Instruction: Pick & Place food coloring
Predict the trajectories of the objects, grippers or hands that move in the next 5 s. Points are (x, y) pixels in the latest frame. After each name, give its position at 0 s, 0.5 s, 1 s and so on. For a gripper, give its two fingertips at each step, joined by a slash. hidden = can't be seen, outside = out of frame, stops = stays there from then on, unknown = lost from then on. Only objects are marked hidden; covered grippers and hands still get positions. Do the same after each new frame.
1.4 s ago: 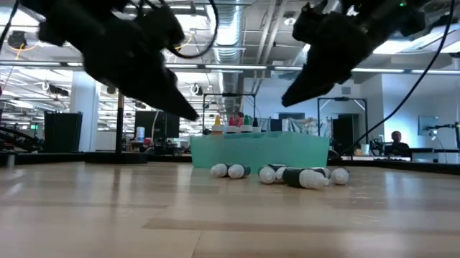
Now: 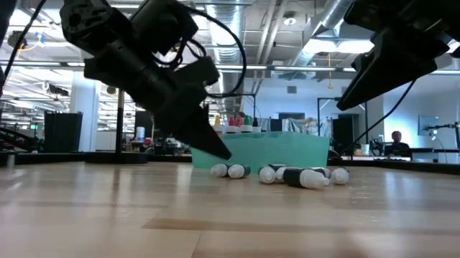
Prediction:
black-labelled food coloring bottle: (221, 171) (221, 170) (220, 170) (219, 170) (228, 126) (239, 106) (257, 105) (269, 116) hidden hidden hidden
robot's left gripper: (226, 153)/(231, 156) (223, 165)/(227, 169) (222, 168)/(223, 171) (223, 168)/(223, 170) (229, 128)/(230, 129) (242, 103)/(244, 103) (257, 104)/(260, 104) (270, 115)/(273, 116) (264, 124)/(269, 124) (271, 109)/(277, 111) (236, 108)/(234, 109)
robot's right gripper: (346, 105)/(340, 108) (347, 106)/(341, 108) (347, 106)/(341, 108) (349, 105)/(342, 108) (350, 105)/(343, 108) (350, 105)/(343, 108) (349, 104)/(342, 107) (352, 106)/(345, 109) (352, 105)/(345, 108) (352, 106)/(345, 109) (360, 105)/(351, 108)

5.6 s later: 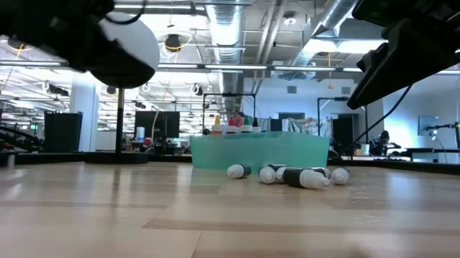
black-labelled food coloring bottle: hidden hidden hidden hidden hidden hidden hidden hidden (420, 118) (328, 83) hidden
robot's left gripper: (154, 72)/(149, 68) (121, 81)/(115, 76) (117, 78)/(109, 72) (117, 77)/(109, 73) (117, 77)/(109, 72) (116, 77)/(108, 72) (116, 77)/(108, 72) (116, 77)/(108, 72) (117, 76)/(108, 71) (118, 70)/(110, 65) (118, 70)/(110, 64)
robot's right gripper: (360, 103)/(351, 107) (438, 120)/(426, 124) outside outside outside outside outside outside (421, 122)/(421, 123) (323, 84)/(325, 84) (271, 94)/(274, 95)

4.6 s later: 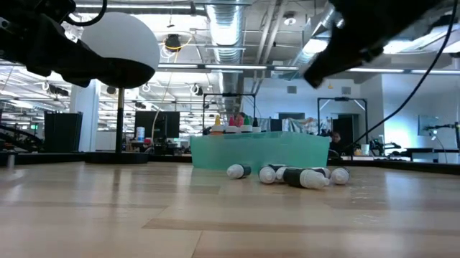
robot's left gripper: (118, 70)/(110, 65) (118, 70)/(110, 64) (119, 70)/(111, 64) (119, 71)/(111, 66) (119, 71)/(111, 66) (121, 60)/(112, 51) (172, 60)/(167, 54) (230, 111)/(232, 110) (237, 136)/(243, 134) (241, 149)/(249, 149) (241, 163)/(249, 165)
robot's right gripper: (306, 79)/(309, 80) (269, 101)/(272, 102) (266, 139)/(269, 139) (261, 137)/(264, 137) (261, 137)/(265, 138) (259, 104)/(265, 105) (308, 61)/(309, 64) (368, 54)/(365, 60) (404, 38)/(397, 49) (408, 35)/(399, 46) (408, 35)/(399, 46)

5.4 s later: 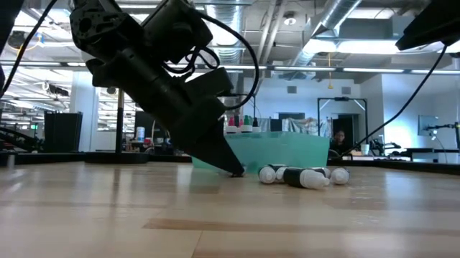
black-labelled food coloring bottle: (233, 171) (231, 170) (231, 169) (239, 144) (251, 117) (259, 103) hidden hidden hidden hidden hidden
robot's left gripper: (235, 168)/(242, 172) (232, 171)/(236, 174) (232, 170)/(235, 173) (238, 158)/(241, 160) (255, 110)/(259, 110) (263, 105)/(267, 104) (258, 114)/(262, 113) (256, 116)/(260, 116) (262, 104)/(265, 103) (233, 72)/(232, 70) (205, 81)/(201, 80)
robot's right gripper: (408, 35)/(399, 46) (408, 35)/(399, 46) (409, 46)/(401, 56) (410, 47)/(401, 56) (410, 47)/(401, 56) (408, 46)/(399, 55) (408, 46)/(399, 55) (408, 46)/(399, 55) (417, 49)/(406, 59) outside outside

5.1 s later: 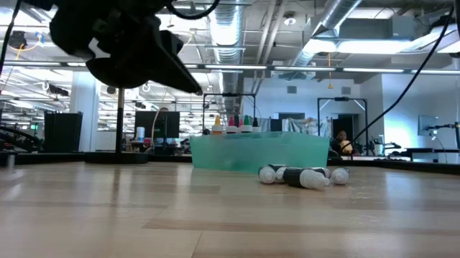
black-labelled food coloring bottle: hidden hidden hidden hidden hidden hidden hidden (295, 112) (288, 123) (286, 128) hidden
robot's left gripper: (199, 88)/(195, 88) (197, 92)/(193, 92) (198, 91)/(194, 91) (198, 92)/(194, 92) (197, 93)/(193, 93) (197, 93)/(193, 93) (200, 90)/(199, 91) (184, 107)/(184, 110) stops
robot's right gripper: outside outside outside outside outside outside (349, 121)/(349, 120) (290, 113)/(293, 111) (283, 127)/(285, 125) (282, 131)/(286, 128) (281, 126)/(287, 122)

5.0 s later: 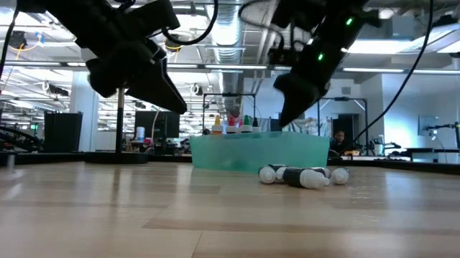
black-labelled food coloring bottle: (267, 174) (267, 174) (267, 174) (264, 174) (260, 175) (259, 174) (257, 174) (255, 173) (253, 154) (251, 136) (249, 120)
robot's left gripper: (185, 107)/(185, 111) (225, 98)/(220, 100) (269, 135)/(262, 143) (280, 153)/(268, 163) (281, 174)/(268, 183) (270, 179)/(259, 187) (265, 182)/(259, 187) (264, 181)/(259, 185) (266, 110)/(265, 115) (262, 112)/(263, 117) (260, 115)/(261, 122)
robot's right gripper: (281, 126)/(287, 122) (310, 78)/(310, 78) (380, 61)/(374, 66) (437, 19)/(420, 33) (439, 14)/(422, 29) stops

